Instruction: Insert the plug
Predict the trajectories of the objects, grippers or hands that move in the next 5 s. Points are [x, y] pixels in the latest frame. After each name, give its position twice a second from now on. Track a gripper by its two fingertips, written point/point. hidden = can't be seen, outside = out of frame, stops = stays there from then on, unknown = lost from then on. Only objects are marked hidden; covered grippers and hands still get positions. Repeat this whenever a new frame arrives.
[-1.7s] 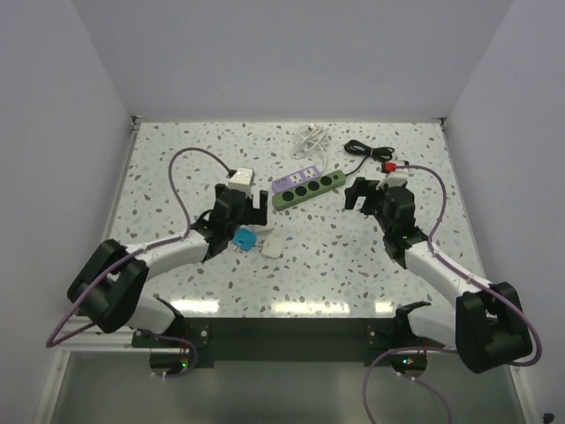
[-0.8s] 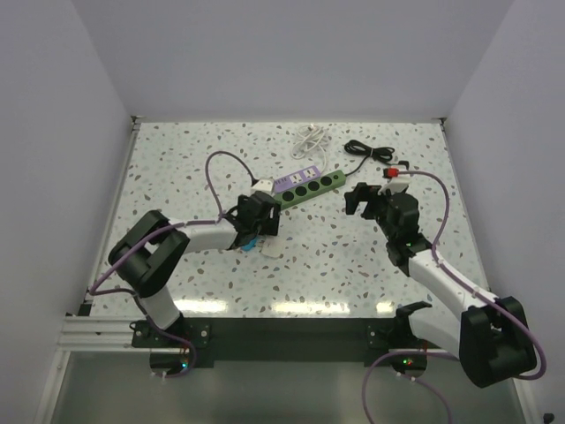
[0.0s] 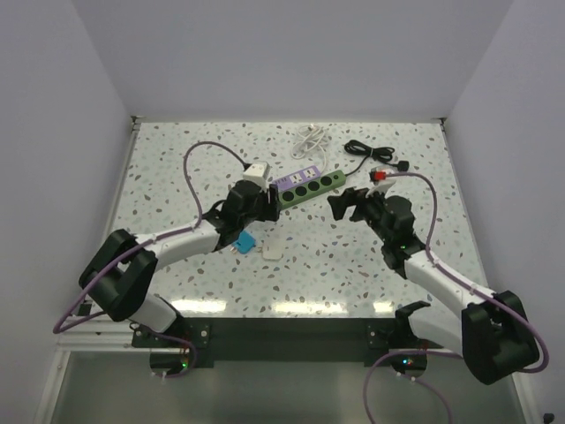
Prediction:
white cube plug adapter: hidden [282, 198] [285, 199] [285, 197] [301, 183] [299, 158] [313, 169] [329, 169] [335, 173] stops
robot's left gripper: [263, 201]/[280, 204] [270, 189]/[285, 185] [276, 194]/[287, 188] [277, 194]/[286, 188] [266, 195]/[279, 188] [246, 186]/[267, 193] [256, 192]/[278, 205] [272, 191]/[293, 206] [271, 195]/[293, 209] stops
robot's right gripper: [328, 197]/[354, 191] [291, 211]/[314, 199] [275, 207]/[298, 194] [276, 199]/[283, 195] [294, 190]/[303, 186] [305, 154]/[313, 149] [307, 172]/[315, 168] [333, 170]/[340, 167] [331, 174]/[338, 171] stops

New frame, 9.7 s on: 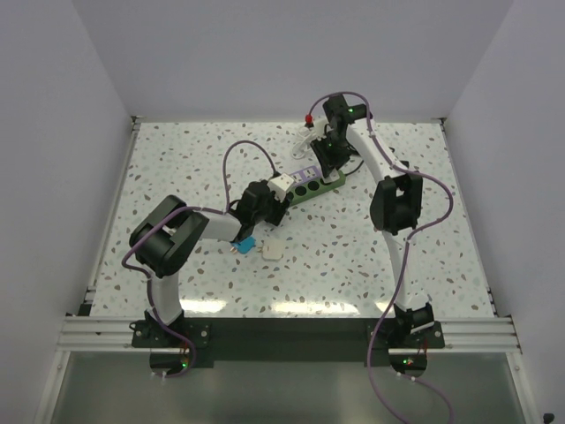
white cube plug adapter: [331, 177] [333, 175] [336, 173] [336, 173] [336, 173] [338, 175] [340, 179] [344, 183] stops
green power strip: [309, 190] [311, 189] [314, 186] [315, 186] [315, 186] [317, 190] [322, 197] [327, 202] stops
robot's left gripper: [272, 200]/[285, 210] [275, 200]/[286, 209] [279, 194]/[291, 204] [289, 187]/[302, 201] [297, 186]/[307, 199] [300, 193]/[309, 206] [306, 202]/[314, 215] [311, 209]/[319, 223] stops
robot's right gripper: [326, 175]/[333, 172] [326, 174]/[334, 171] [330, 173]/[337, 169] [331, 173]/[337, 169] [331, 173]/[338, 169] [332, 176]/[339, 172] [335, 180]/[342, 175] [339, 185]/[346, 180] stops

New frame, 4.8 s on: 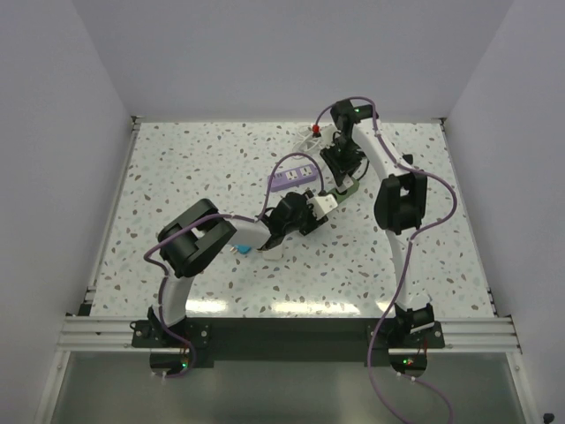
robot's left gripper: [312, 209]/[320, 222] [312, 209]/[320, 222] [312, 209]/[320, 222] [312, 209]/[320, 222] [312, 209]/[320, 221] [312, 209]/[321, 220] [312, 210]/[321, 221] [311, 208]/[320, 219] [312, 205]/[321, 215] [285, 201]/[305, 220] [242, 208]/[269, 219]
robot's right gripper: [338, 186]/[345, 181] [332, 184]/[339, 179] [333, 186]/[339, 181] [334, 186]/[340, 182] [334, 187]/[341, 182] [335, 187]/[342, 183] [332, 197]/[348, 190] [334, 198]/[358, 190] [346, 200]/[372, 195] [337, 201]/[363, 194] [296, 237]/[313, 219]

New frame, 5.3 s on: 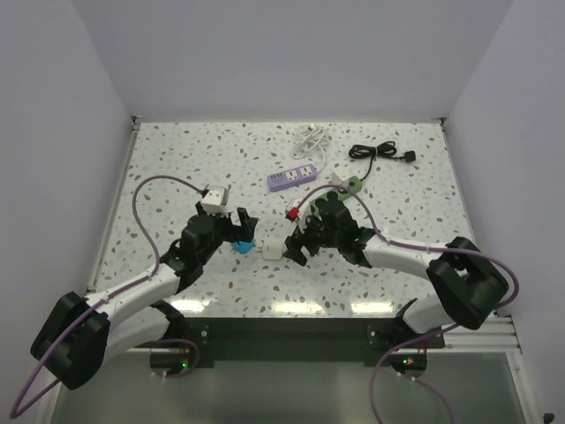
white flat plug adapter: [272, 251] [272, 250] [272, 249] [277, 242] [279, 239] [281, 244] [281, 243] [282, 243] [284, 238] [282, 224] [275, 214]
robot's left gripper: [229, 214]/[256, 218] [234, 217]/[259, 222] [235, 217]/[260, 223] [238, 221]/[260, 228] [253, 222]/[272, 235] [264, 227]/[279, 239] [275, 232]/[279, 237] [278, 236]/[283, 244] [280, 235]/[282, 238] [276, 215]/[278, 220] [270, 214]/[272, 219]
robot's right gripper: [284, 253]/[295, 232] [278, 259]/[285, 235] [271, 261]/[276, 236] [274, 254]/[279, 235] [279, 243]/[285, 221] [278, 249]/[283, 227] [279, 252]/[284, 229] [280, 251]/[286, 228] [281, 249]/[287, 226] [286, 226]/[303, 200] [284, 225]/[293, 195]

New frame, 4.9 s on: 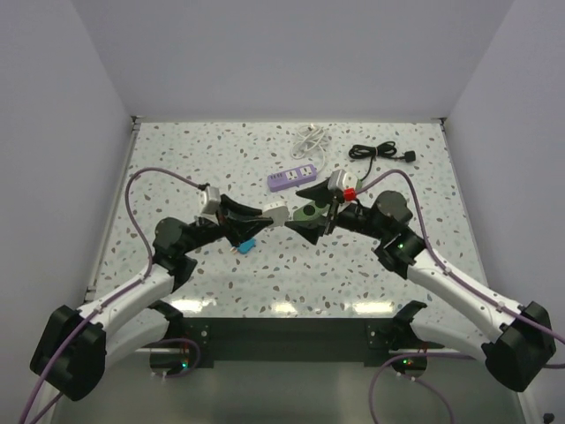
white cube plug adapter: [341, 178] [341, 178] [341, 178] hidden [341, 178] [341, 178] [341, 178] [345, 183] [353, 192] stops
white flat plug adapter: [275, 214] [275, 218] [275, 218] [293, 186] [313, 166] [322, 171] [326, 175] hidden hidden hidden [365, 221]
green power strip: [328, 201] [328, 201] [328, 201] [328, 201] [328, 201] [328, 201] [328, 201] [339, 208] [358, 217] [363, 218] [363, 218]
robot's left gripper: [270, 214]/[272, 219] [271, 221]/[272, 226] [272, 219]/[273, 225] [269, 204]/[278, 232] [274, 199]/[292, 217] [287, 205]/[307, 222] [291, 204]/[312, 221] [313, 219]/[331, 239] [354, 248]/[366, 272] [304, 240]/[320, 261] [275, 227]/[298, 242]
robot's right gripper: [285, 222]/[296, 193] [278, 228]/[281, 204] [278, 223]/[278, 218] [295, 191]/[296, 186] [318, 155]/[322, 152] [326, 179]/[330, 177] [329, 179]/[333, 177] [337, 181]/[341, 179] [358, 191]/[362, 189] [365, 209]/[370, 207] [364, 220]/[368, 219]

